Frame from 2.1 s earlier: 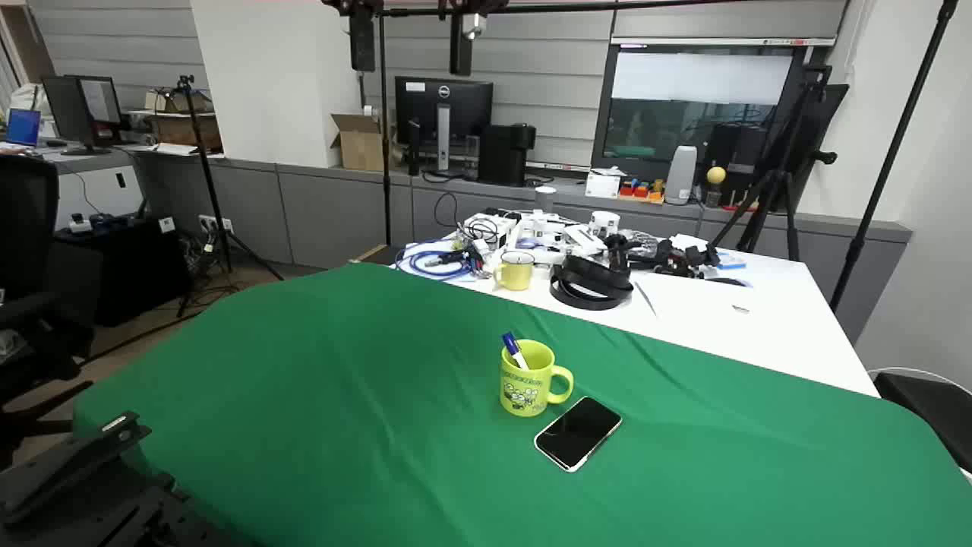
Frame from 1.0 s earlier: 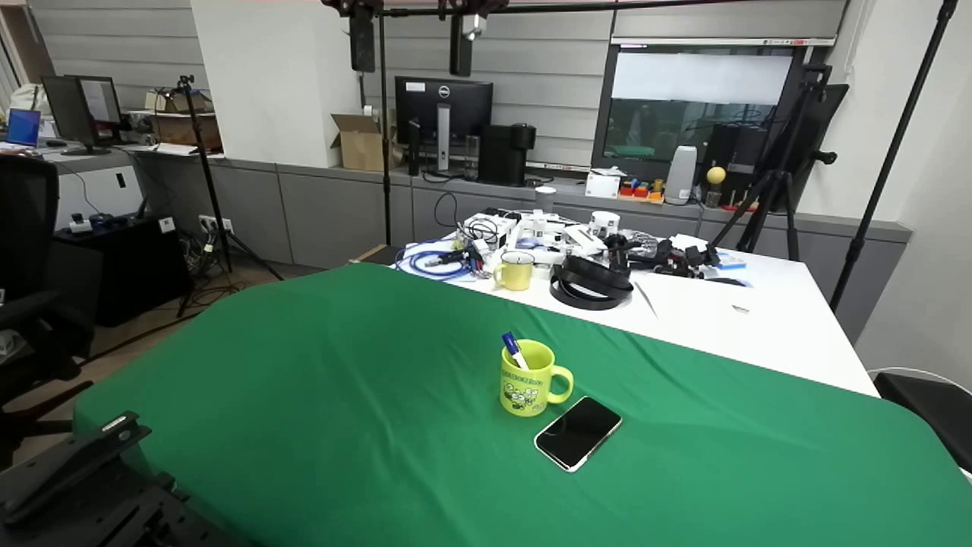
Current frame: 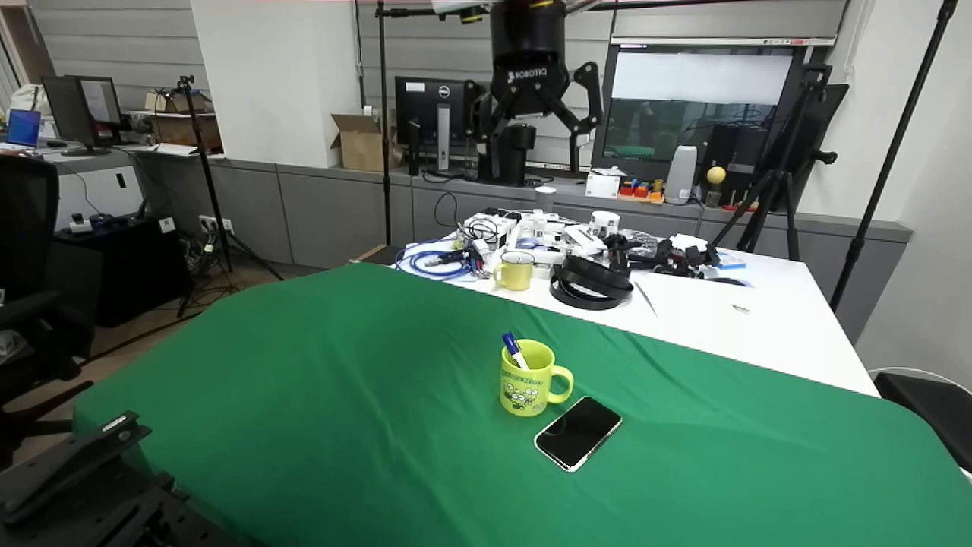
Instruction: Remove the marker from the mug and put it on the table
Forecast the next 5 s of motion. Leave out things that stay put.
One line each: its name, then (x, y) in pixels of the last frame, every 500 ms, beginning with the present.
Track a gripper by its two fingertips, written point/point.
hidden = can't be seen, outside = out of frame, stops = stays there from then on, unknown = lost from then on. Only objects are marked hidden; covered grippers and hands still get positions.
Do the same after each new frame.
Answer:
gripper: (572, 170)/(499, 175) (593, 195)/(527, 199) (571, 208)/(519, 222) (563, 214)/(516, 229) (564, 228)/(520, 246) (545, 296)/(508, 317) (537, 318)/(502, 340) (531, 315)/(499, 338) (521, 322)/(490, 346) (508, 337)/(493, 349) (504, 340)/(499, 344)

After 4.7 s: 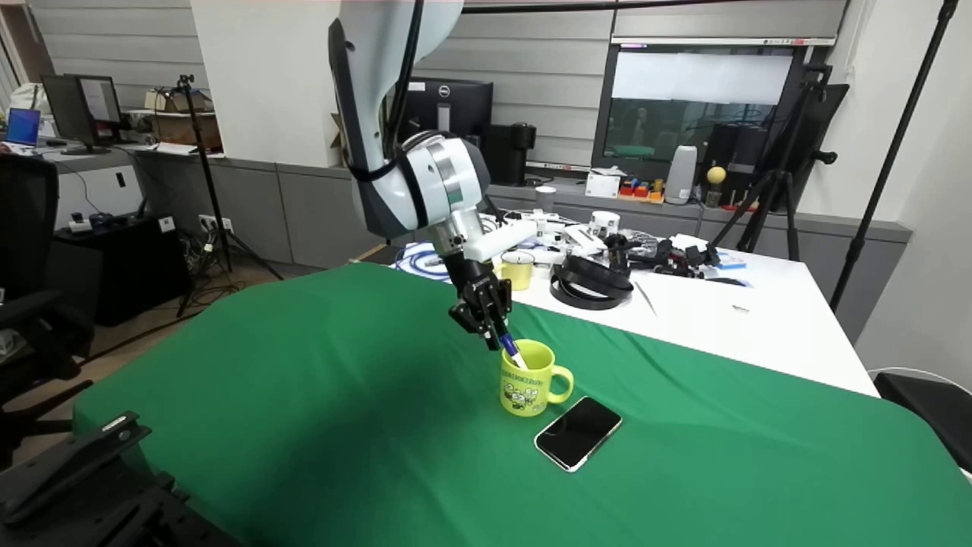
white marker with blue cap: (522, 365) (521, 368) (524, 369) (525, 370) (526, 371) (527, 371) (529, 359) (528, 346) (498, 314) (469, 283) (437, 302)
gripper: (505, 339)/(495, 347) (509, 337)/(498, 346) (518, 339)/(506, 349) (524, 334)/(499, 353) (520, 337)/(501, 356) (517, 346)/(510, 355) (511, 347)/(506, 351) (523, 311)/(517, 314) (513, 260)/(507, 262) (459, 243)/(457, 248) (416, 279)/(413, 286)

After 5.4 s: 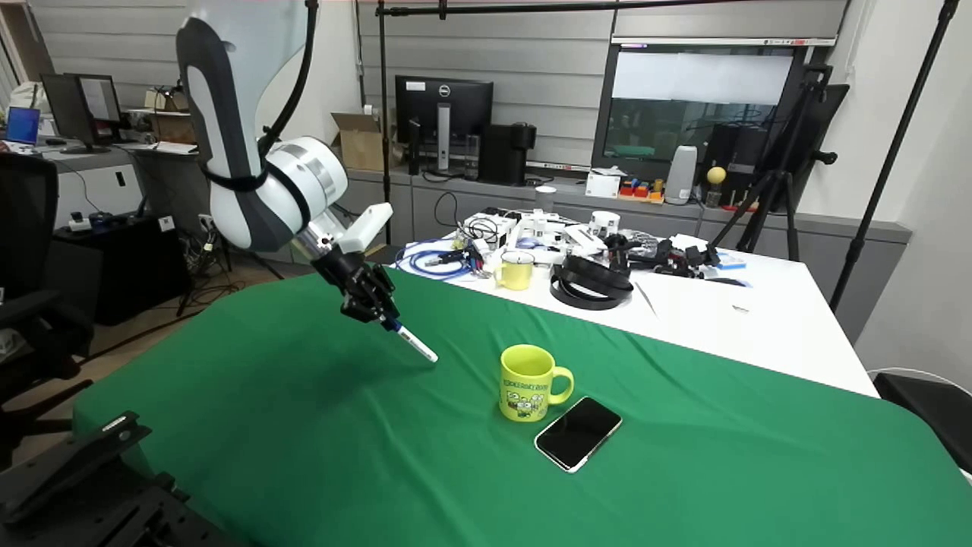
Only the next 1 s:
white marker with blue cap: (412, 339) (407, 373) (398, 400)
gripper: (396, 316)/(392, 324) (384, 353)/(379, 361) (380, 374)/(370, 382)

